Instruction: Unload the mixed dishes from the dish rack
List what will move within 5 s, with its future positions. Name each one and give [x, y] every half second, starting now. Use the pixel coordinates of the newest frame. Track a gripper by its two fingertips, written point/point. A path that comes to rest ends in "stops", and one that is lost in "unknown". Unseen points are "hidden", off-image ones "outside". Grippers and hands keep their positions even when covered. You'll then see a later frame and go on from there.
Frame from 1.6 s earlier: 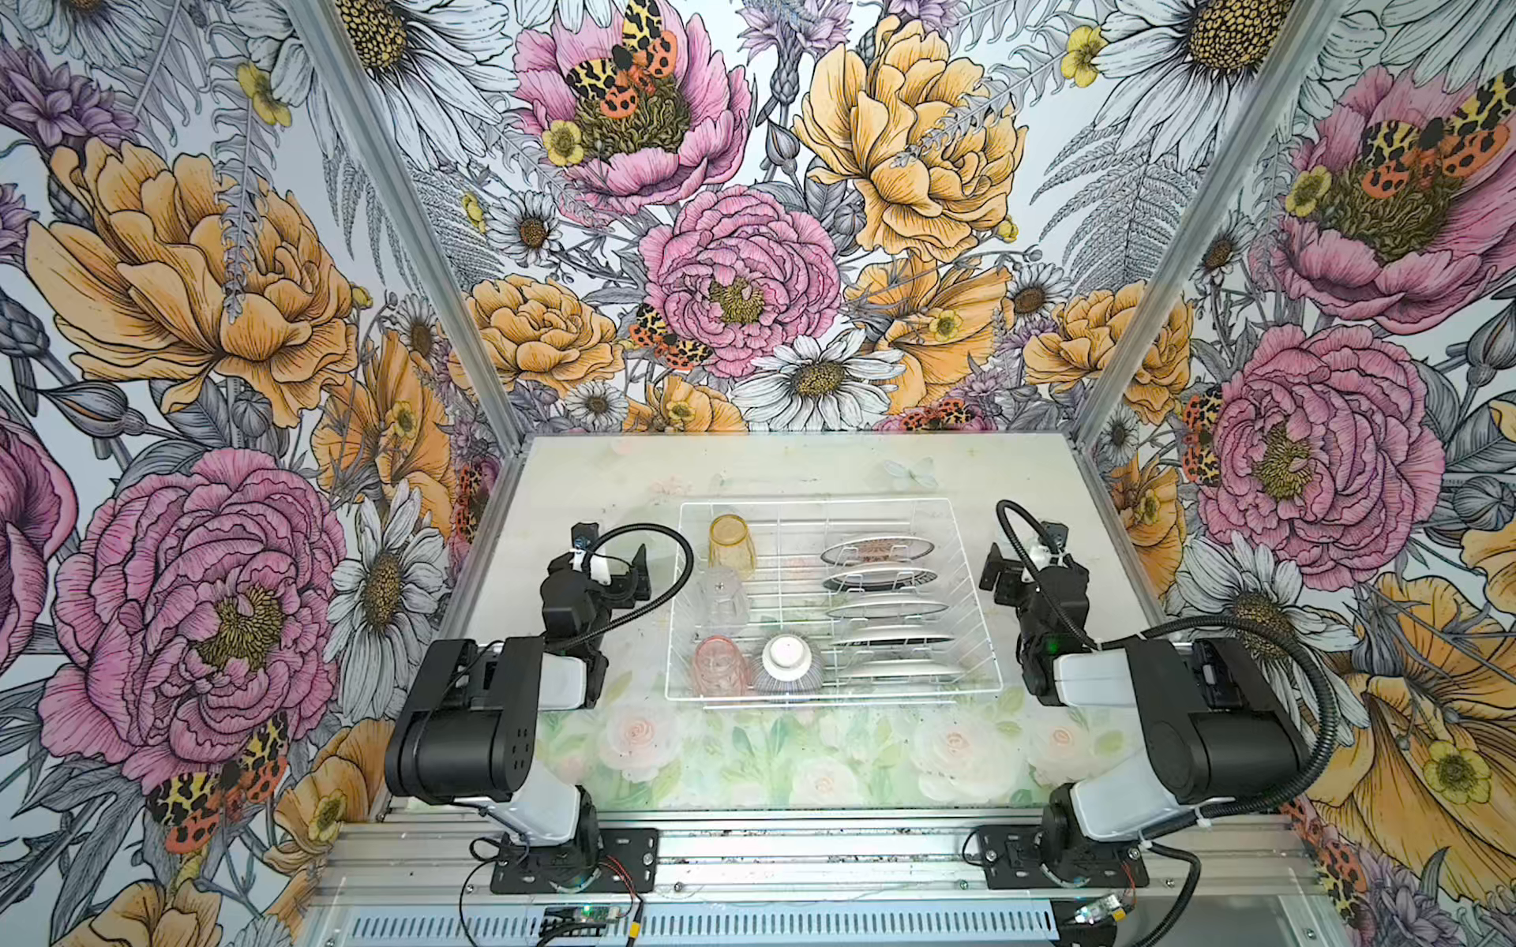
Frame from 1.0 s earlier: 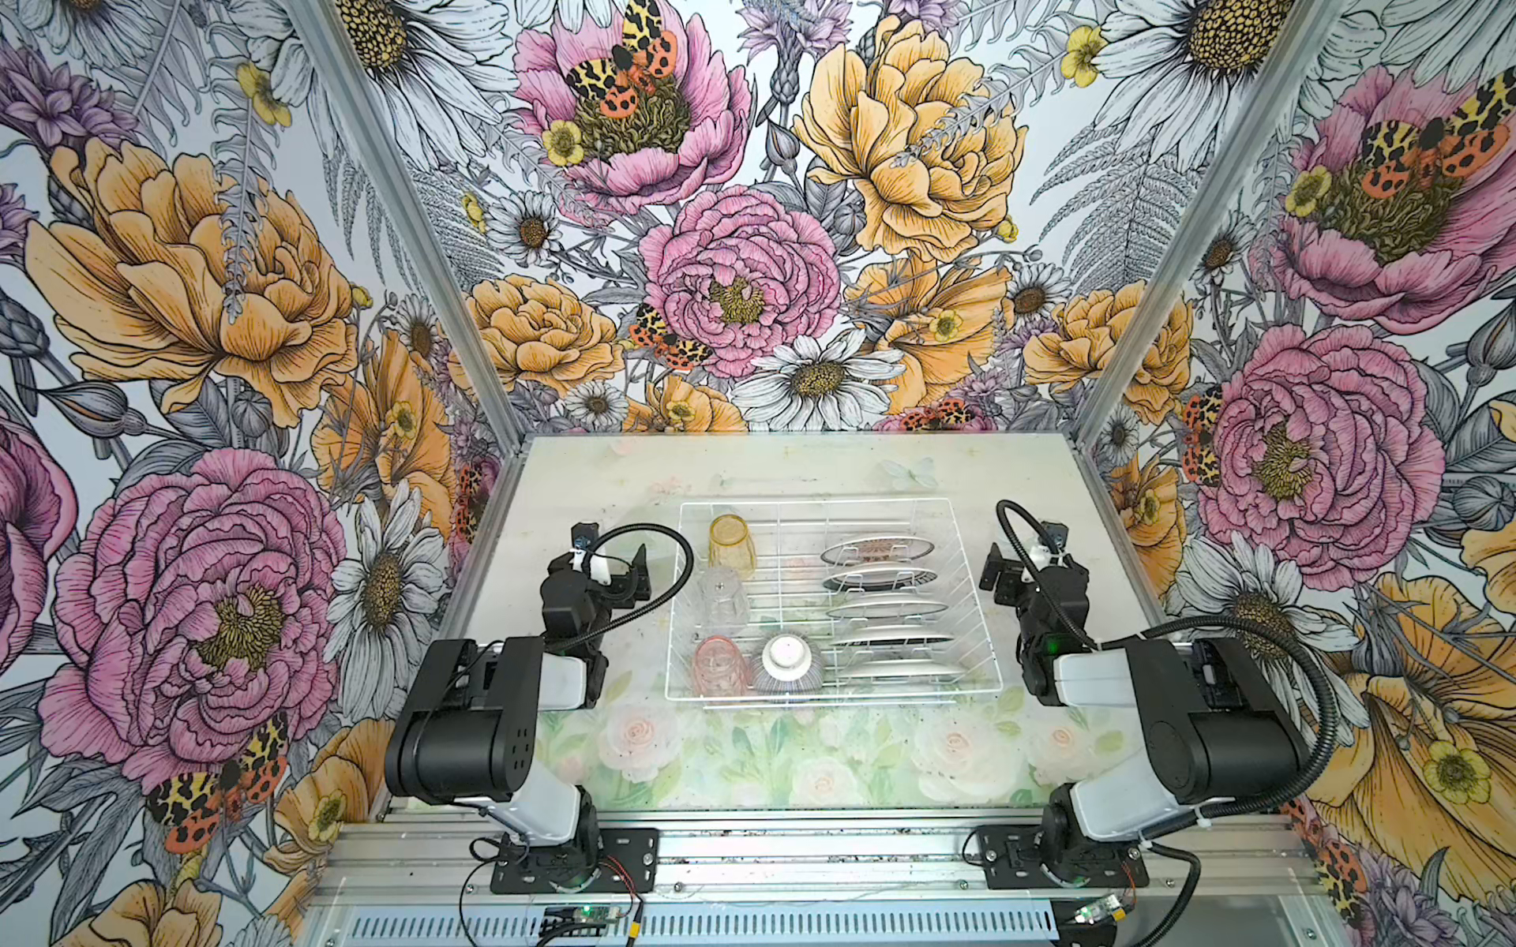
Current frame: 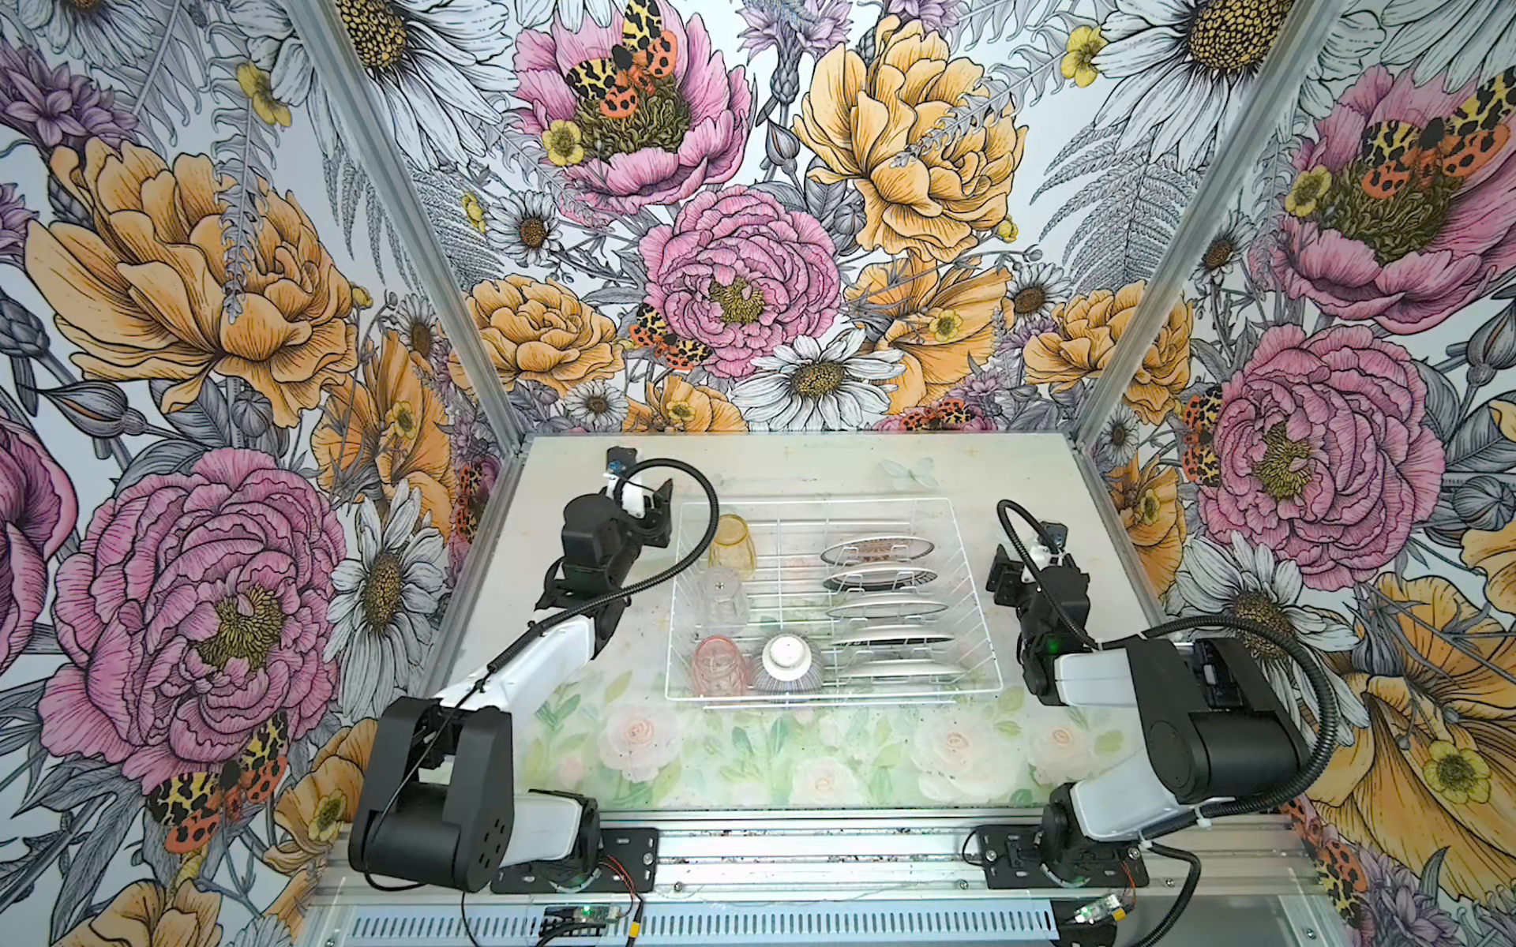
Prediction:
white plate with orange sunburst: [876, 552] [876, 552] [876, 552] [876, 552] [876, 552] [876, 549] [876, 544] [876, 539] [876, 537] [876, 535] [875, 503]
robot's left gripper: [640, 481]/[670, 485] [772, 453]/[797, 466] [850, 501]/[864, 522] [874, 530]/[881, 550] [873, 528]/[879, 548] [866, 527]/[870, 542] [868, 526]/[870, 533] [864, 518]/[864, 521] [864, 517]/[864, 520] [861, 515]/[862, 519] [864, 495]/[865, 498]
robot's right gripper: [1003, 548]/[1050, 555] [1022, 484]/[1062, 488] [987, 497]/[1019, 498] [980, 510]/[1011, 510] stops

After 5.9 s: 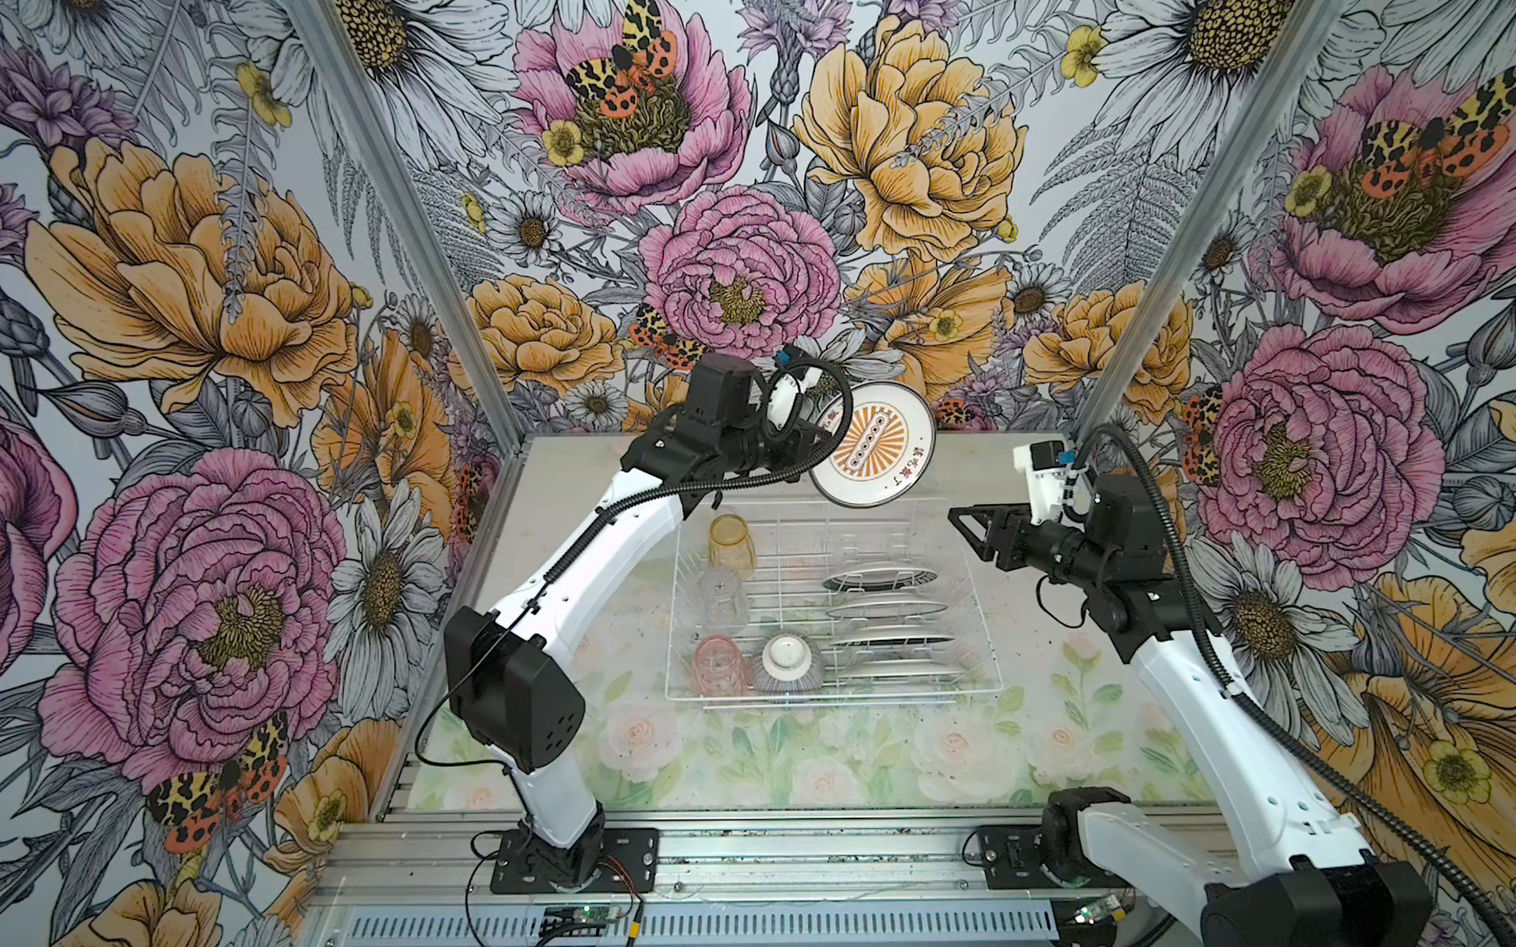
white plate with orange sunburst: [872, 445] [891, 457] [919, 462] [929, 464] [1026, 472] [1033, 507] [1013, 549] [1004, 569] stops
robot's left gripper: [825, 435]/[828, 437] [844, 453]/[846, 453] [870, 460]/[872, 460] [878, 463]/[880, 463] [856, 493]/[874, 501] [810, 502]/[831, 512] [813, 504]/[833, 516] [813, 504]/[833, 516] [809, 511]/[830, 523] [807, 510]/[829, 524] [838, 530]/[857, 547]
robot's right gripper: [952, 513]/[974, 510] [947, 499]/[955, 501] [951, 481]/[954, 482] [957, 482]/[958, 483] [1057, 488]/[1058, 489] [1066, 560]/[1068, 562] [1036, 583]/[1038, 584] [1031, 583]/[1035, 589] [1031, 597]/[1039, 609] [1034, 600]/[1049, 618] [1053, 573]/[1075, 591]

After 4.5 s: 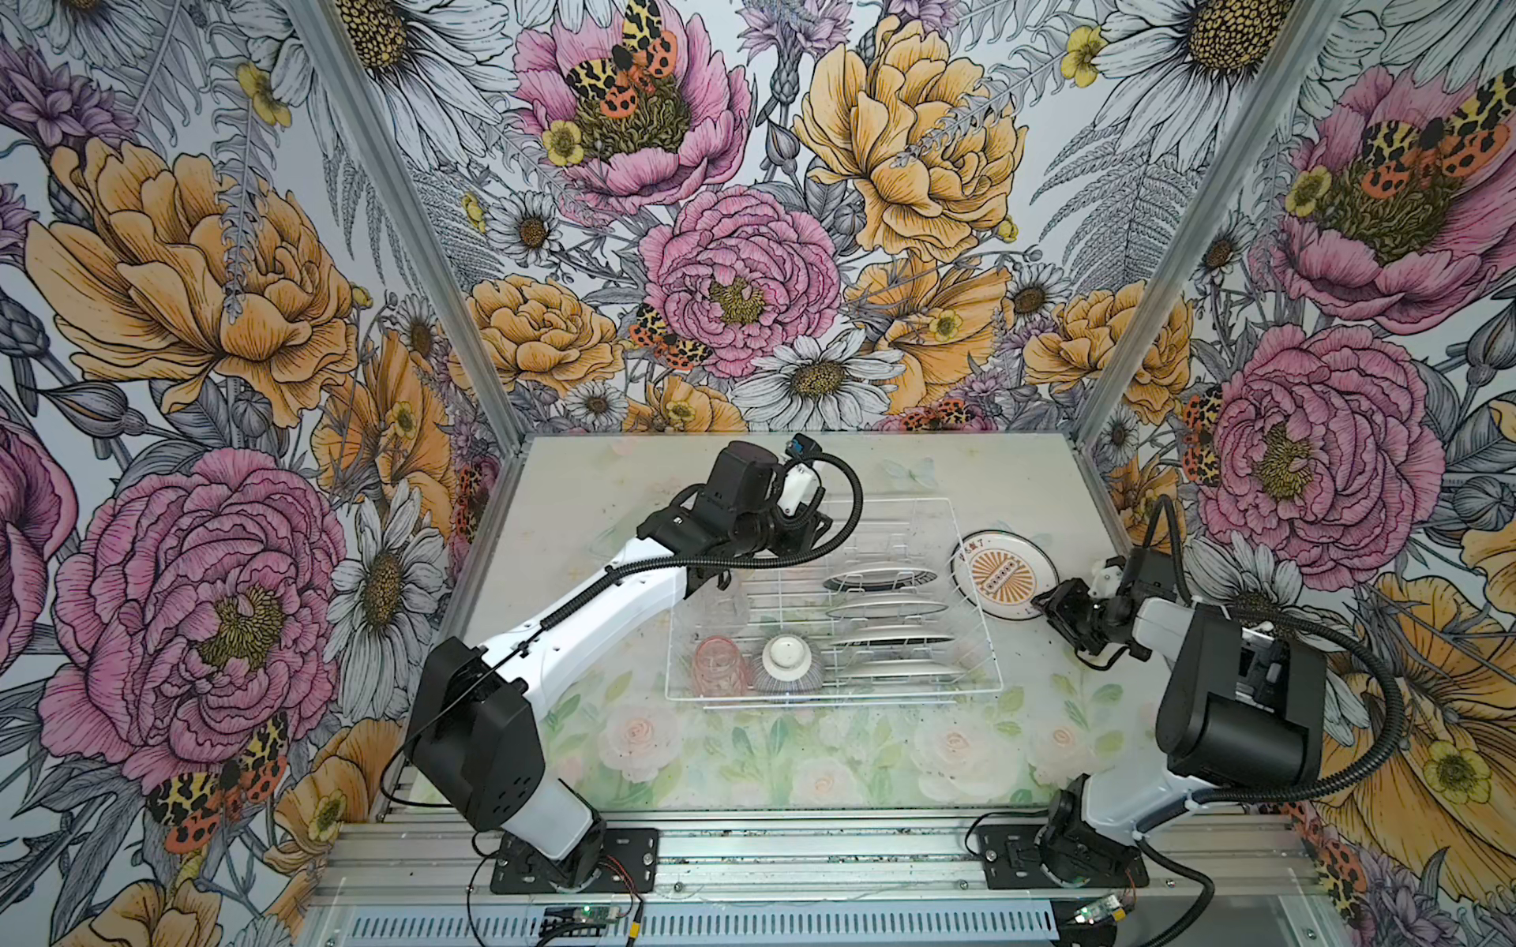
white plate with green and red rim: [879, 580] [879, 580] [879, 580] [879, 580] [886, 576] [891, 572] [886, 572] [872, 575] [867, 552] [886, 483] [901, 471]
robot's left gripper: [807, 510]/[829, 524] [838, 530]/[857, 547] [859, 548]/[874, 571] [871, 560]/[882, 581] [871, 552]/[878, 566] [875, 542]/[877, 547] [876, 545]/[877, 548] [866, 547]/[867, 550] [870, 519]/[871, 522] [844, 471]/[847, 473] [842, 460]/[844, 461]
robot's right gripper: [1034, 600]/[1049, 618] [1053, 573]/[1075, 591] [1041, 544]/[1064, 559] [1042, 541]/[1065, 556] [1043, 539]/[1066, 554] [1042, 539]/[1065, 554] [1041, 540]/[1064, 555] [1038, 539]/[1061, 553] [1030, 538]/[1051, 551] [998, 529]/[1016, 537] [965, 518]/[977, 520]

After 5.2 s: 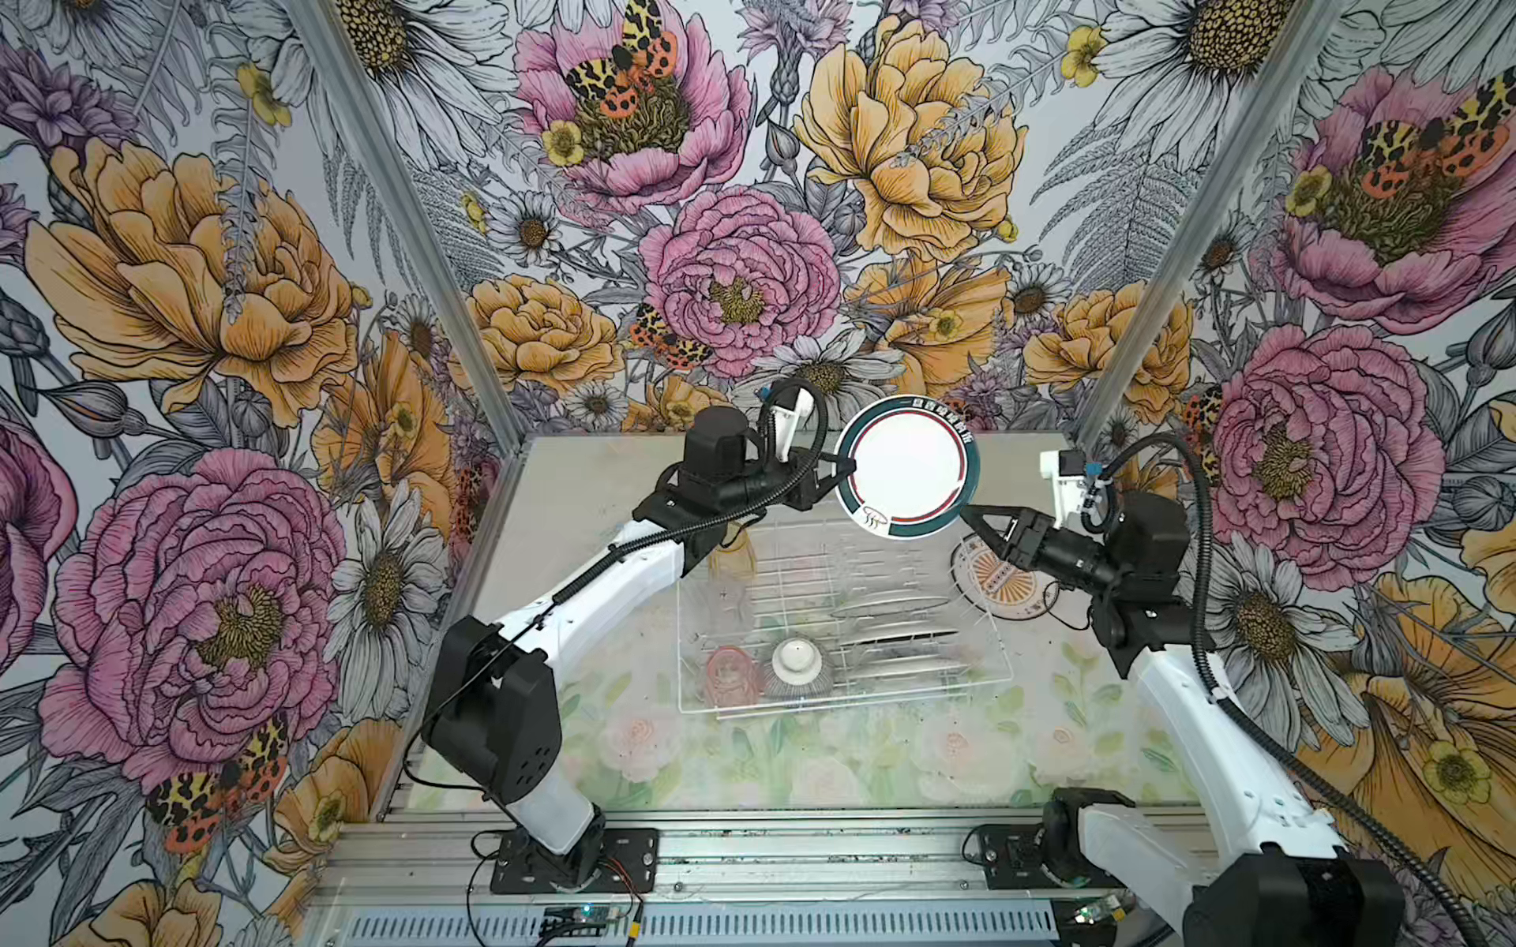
white plate with green and red rim: [907, 466] [918, 476] [929, 486] [1022, 488] [1039, 529] [1032, 567] [1027, 574] [1023, 579] [1023, 585] [1019, 585] [1009, 580]
robot's left gripper: [853, 465]/[855, 465] [873, 477]/[875, 478] [874, 482]/[883, 484] [826, 519]/[843, 524] [776, 526]/[796, 533] [777, 527]/[796, 534] [777, 528]/[797, 534] [777, 535]/[796, 542] stops
robot's right gripper: [963, 509]/[972, 512] [964, 492]/[968, 494] [965, 495]/[965, 495] [1061, 501]/[1062, 502] [1069, 563]/[1070, 565] [1056, 582]/[1057, 585] [1051, 587]/[1052, 591] [1046, 587]/[1053, 598] [1045, 605]/[1057, 619] [1028, 595]/[1055, 620] [1019, 583]/[1051, 609]

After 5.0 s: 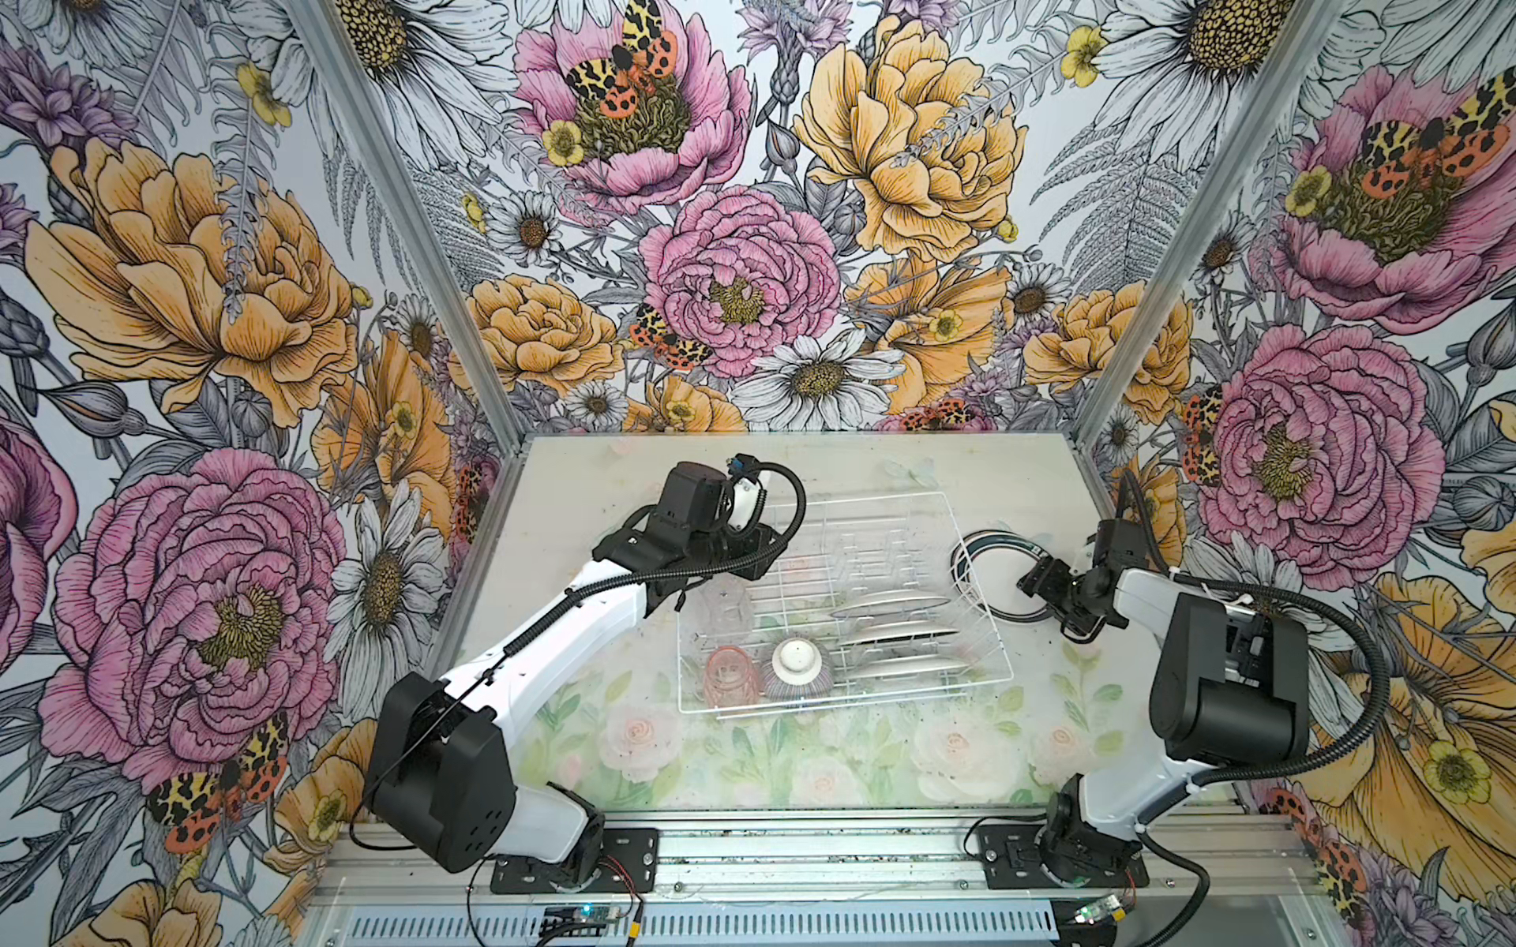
white plate with black characters: [891, 604] [891, 604] [891, 604] [891, 604] [891, 604] [892, 604] [895, 604] [900, 604] [895, 603] [883, 594] [873, 553]
robot's left gripper: [767, 539]/[786, 544] [766, 539]/[785, 545] [777, 550]/[798, 560] [856, 579]/[873, 601] [876, 593]/[888, 619] [882, 586]/[890, 610] [878, 583]/[882, 596] [878, 572]/[882, 581] [884, 571]/[885, 574] [877, 565]/[879, 568] [862, 514]/[864, 517]
robot's right gripper: [1019, 583]/[1051, 609] [1014, 575]/[1049, 603] [1013, 569]/[1053, 599] [1037, 547]/[1079, 576] [1029, 537]/[1071, 564] [1028, 537]/[1069, 564] stops

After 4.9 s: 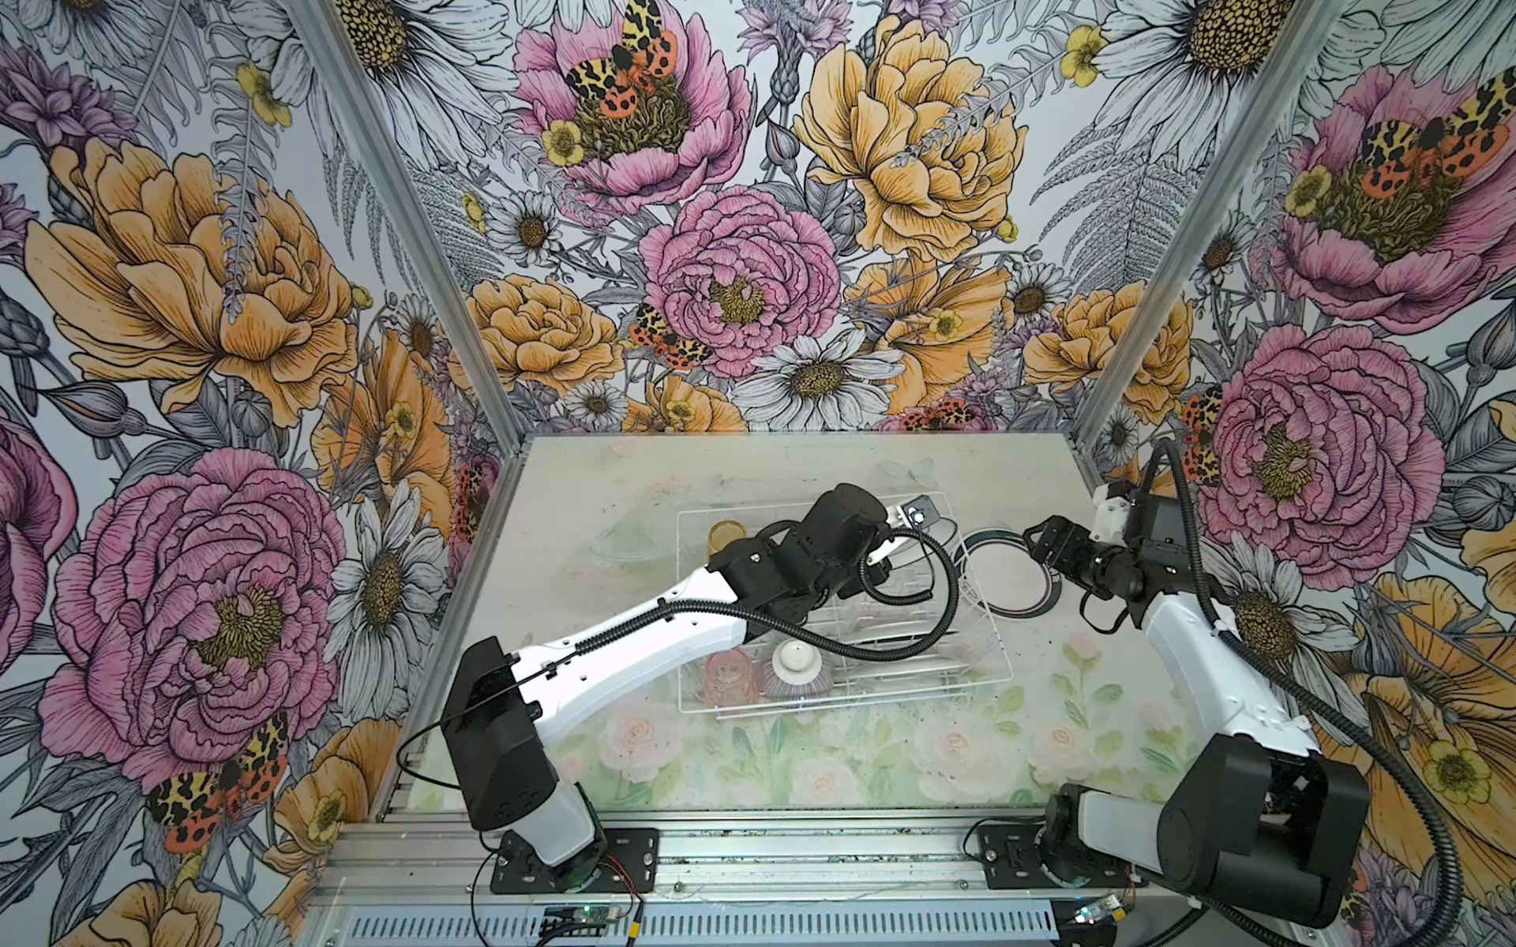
white plate with black characters: [872, 566] [880, 503] [899, 484] [921, 491] [932, 490] [965, 485] [1063, 500] [1046, 560] [1032, 567] stops
robot's left gripper: [870, 526]/[872, 529] [829, 471]/[832, 473] [850, 478]/[852, 479] [869, 485]/[871, 485] [882, 484]/[884, 484] [875, 499]/[888, 503] [808, 523]/[826, 530] stops
robot's right gripper: [1025, 534]/[1066, 558] [990, 514]/[1019, 523] [964, 500]/[975, 501] [959, 496]/[965, 497] [962, 495]/[963, 495] [1001, 480]/[1002, 481] [1106, 515]/[1107, 517] [1071, 571]/[1072, 574] [1055, 576]/[1057, 578] [1048, 584]/[1052, 590] [1042, 588]/[1051, 601]

